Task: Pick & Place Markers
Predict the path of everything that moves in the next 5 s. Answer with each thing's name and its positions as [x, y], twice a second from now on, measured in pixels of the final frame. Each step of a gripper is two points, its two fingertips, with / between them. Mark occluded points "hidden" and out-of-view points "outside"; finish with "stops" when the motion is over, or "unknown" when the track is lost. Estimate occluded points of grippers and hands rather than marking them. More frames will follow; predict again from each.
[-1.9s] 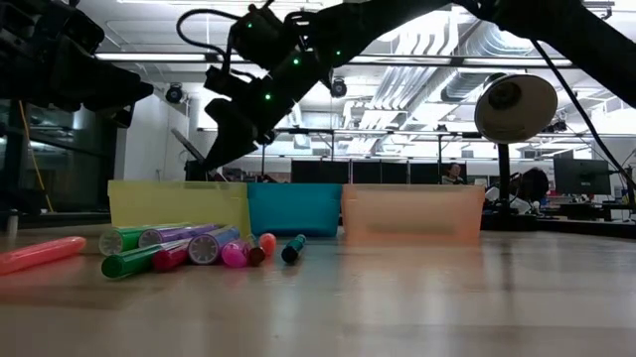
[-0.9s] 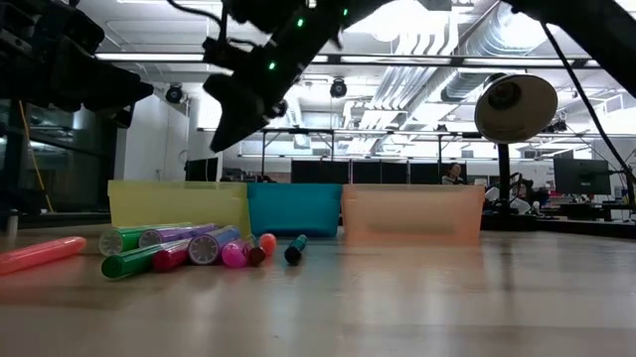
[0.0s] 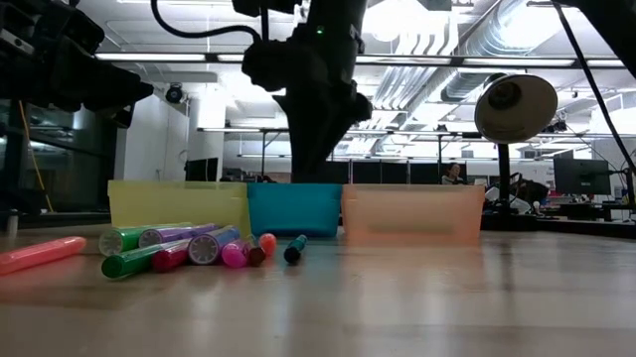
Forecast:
black Expo marker: [295, 249] [295, 249] [295, 249] [295, 249] [295, 249] [303, 249] [335, 250] [372, 250] [390, 250] stops
robot's right gripper: [297, 171]/[306, 173] [307, 176]/[321, 177] [304, 207]/[321, 209] [289, 206]/[334, 210] [285, 226]/[334, 229] [287, 242]/[340, 244] [328, 265]/[383, 260] [346, 273]/[404, 267] [363, 274]/[418, 264] [369, 276]/[424, 266] [391, 281]/[446, 268]

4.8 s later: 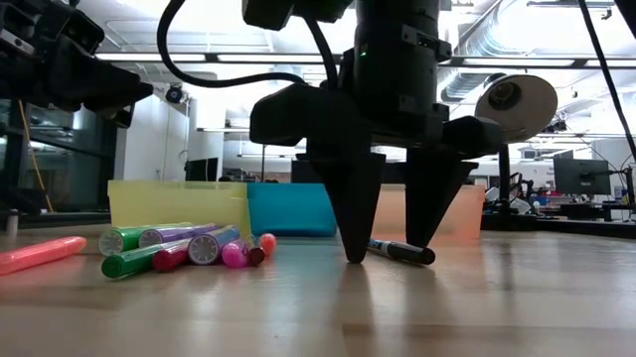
black Expo marker: [394, 250] [394, 250] [393, 250] [386, 250] [375, 249] [369, 232] [364, 189] [291, 117] [232, 69] [196, 39] [178, 22]
robot's left gripper: [149, 91]/[137, 83] [149, 91]/[137, 83] [149, 92]/[137, 83] [149, 92]/[137, 83] [149, 91]/[137, 83] [149, 91]/[137, 83] [149, 91]/[137, 83] [152, 87]/[140, 82] [152, 86]/[140, 81] [164, 59]/[157, 52] [160, 28]/[151, 18]
robot's right gripper: [380, 279]/[435, 267] [399, 283]/[455, 270] [395, 279]/[439, 270] [411, 276]/[432, 271] [420, 273]/[424, 272] [407, 264]/[410, 263] [399, 201]/[401, 199] [333, 130]/[335, 130] [256, 97]/[258, 97] [218, 71]/[220, 71] [189, 45]/[191, 46]

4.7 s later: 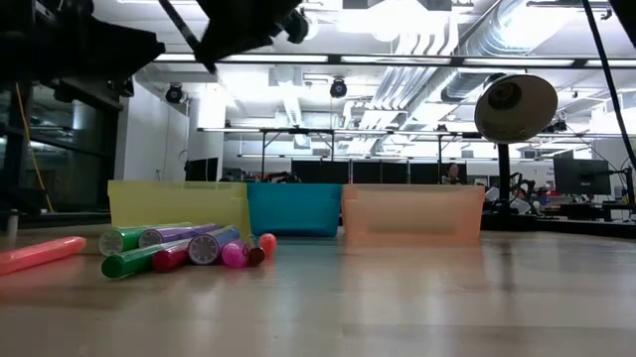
black Expo marker: [185, 29] [174, 18] [171, 14] [167, 8] [166, 6] [167, 4] [168, 4] [171, 8] [175, 30] [182, 72] [188, 115]
robot's left gripper: [164, 45]/[157, 36] [157, 16]/[148, 5] outside outside outside outside outside outside [183, 22]/[183, 20] [193, 40]/[193, 38] [197, 103]/[197, 101]
robot's right gripper: [201, 56]/[203, 57] [185, 44]/[187, 45] [178, 38]/[180, 39] [175, 31]/[177, 32] [176, 30]/[178, 31] [176, 28]/[178, 29] [175, 28]/[177, 29] [179, 31]/[186, 34] [222, 52]/[245, 53] [299, 101]/[319, 95] [316, 89]/[336, 79]

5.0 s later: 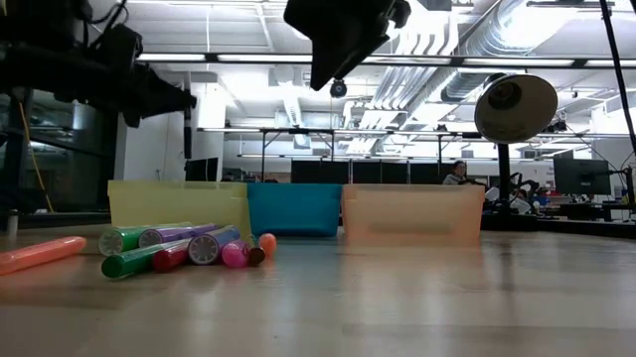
black Expo marker: [188, 115] [182, 152] [186, 166] [189, 176] hidden hidden hidden hidden hidden hidden hidden
orange-red highlighter: [36, 256] [36, 256] [36, 256] [36, 256] [36, 256] [36, 256] [36, 256] [36, 256] [44, 254] [58, 252] [62, 252]
robot's left gripper: [197, 103]/[197, 101] [196, 147]/[195, 146] [194, 171]/[193, 171] [189, 186]/[187, 186] [192, 186]/[184, 185] [205, 148]/[203, 142] [195, 136]/[199, 127] [164, 170]/[178, 165] [159, 231]/[175, 227] [139, 240]/[152, 239] [124, 242]/[135, 242]
robot's right gripper: [316, 89]/[336, 79] [323, 93]/[341, 82] [338, 100]/[352, 88] [349, 105]/[361, 92] [350, 106]/[361, 93] [385, 129]/[394, 109] [422, 166]/[433, 142] [408, 149]/[428, 130] stops

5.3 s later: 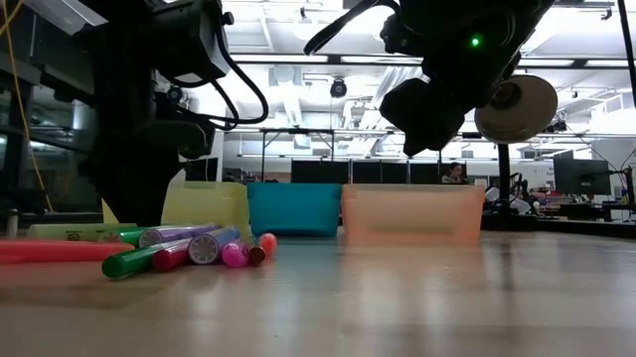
yellow highlighter: [91, 233] [88, 233] [84, 232] [84, 232] [147, 194] [210, 156] [256, 128] [302, 95] [358, 39] [383, 0] [381, 0]
robot's left gripper: [124, 242]/[134, 242] [100, 242]/[108, 245] [99, 243]/[101, 244] [107, 242]/[108, 243] [177, 204]/[178, 203] [232, 155]/[233, 154] [274, 120]/[275, 118] [311, 99]/[312, 98] [380, 12]/[381, 8] outside outside
robot's right gripper: [408, 152]/[428, 132] [409, 153]/[429, 133] [409, 153]/[428, 133] [408, 153]/[428, 133] [408, 154]/[428, 134] [408, 154]/[428, 133] [423, 149]/[441, 128] [406, 85]/[427, 73] [440, 67]/[456, 71] outside/[415, 19] outside/[365, 4]

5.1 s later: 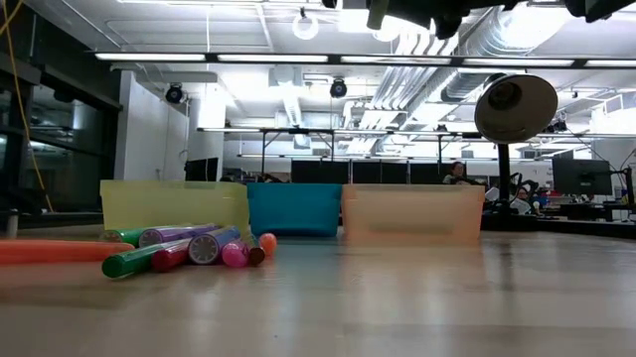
yellow highlighter: [381, 0] [382, 2] [386, 60] [389, 103] [394, 143] [402, 182] [414, 215] [415, 230] stops
robot's left gripper: outside outside [326, 32]/[326, 24] [249, 52]/[245, 43] [203, 26]/[193, 13] [193, 24]/[181, 9] [192, 29]/[180, 14] [192, 29]/[180, 14] [189, 39]/[177, 26] [187, 46]/[174, 33] [184, 47]/[171, 34]
robot's right gripper: outside/[363, 3] [365, 17]/[367, 20] [373, 88]/[376, 89] [389, 131]/[391, 130] [404, 188]/[405, 187] [422, 197]/[421, 197] [430, 210]/[428, 209] [433, 202]/[429, 197] [378, 144]/[387, 144] [326, 113]/[341, 119] [282, 158]/[303, 166]

